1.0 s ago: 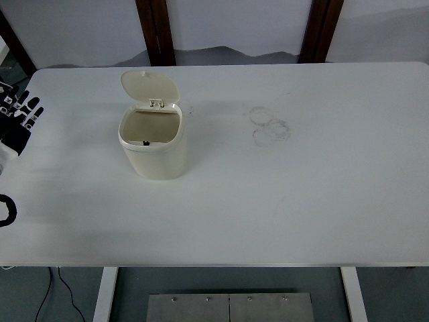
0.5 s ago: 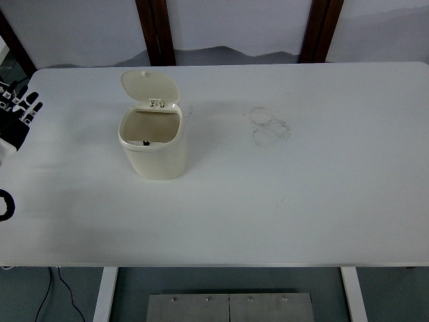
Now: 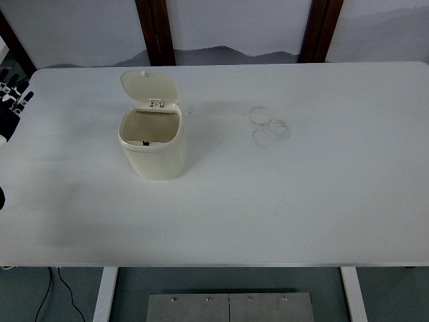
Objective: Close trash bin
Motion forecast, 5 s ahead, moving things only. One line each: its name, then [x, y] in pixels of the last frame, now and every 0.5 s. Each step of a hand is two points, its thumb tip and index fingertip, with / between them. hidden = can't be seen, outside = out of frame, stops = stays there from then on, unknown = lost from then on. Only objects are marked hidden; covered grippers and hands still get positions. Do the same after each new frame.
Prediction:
cream trash bin lid: [150, 88] [152, 88] [152, 88] [152, 88] [151, 88] [149, 92] [146, 117] [145, 121] [144, 117] [142, 122] [142, 122]
black and white robot hand: [28, 83]/[7, 70] [33, 56]/[22, 36] [93, 37]/[89, 9] [135, 76]/[134, 44] [160, 108]/[164, 73] [159, 141]/[166, 106] [154, 158]/[160, 123] [153, 159]/[158, 125] [151, 154]/[156, 119] [143, 164]/[148, 127] [148, 144]/[150, 114]

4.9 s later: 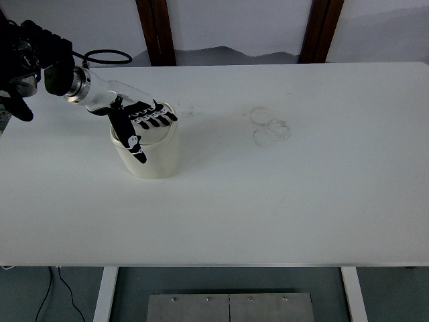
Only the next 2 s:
black and white robot hand: [145, 162]/[149, 129] [159, 92]/[152, 69] [102, 48]/[89, 27] [58, 51]/[47, 38] [36, 82]/[21, 71]

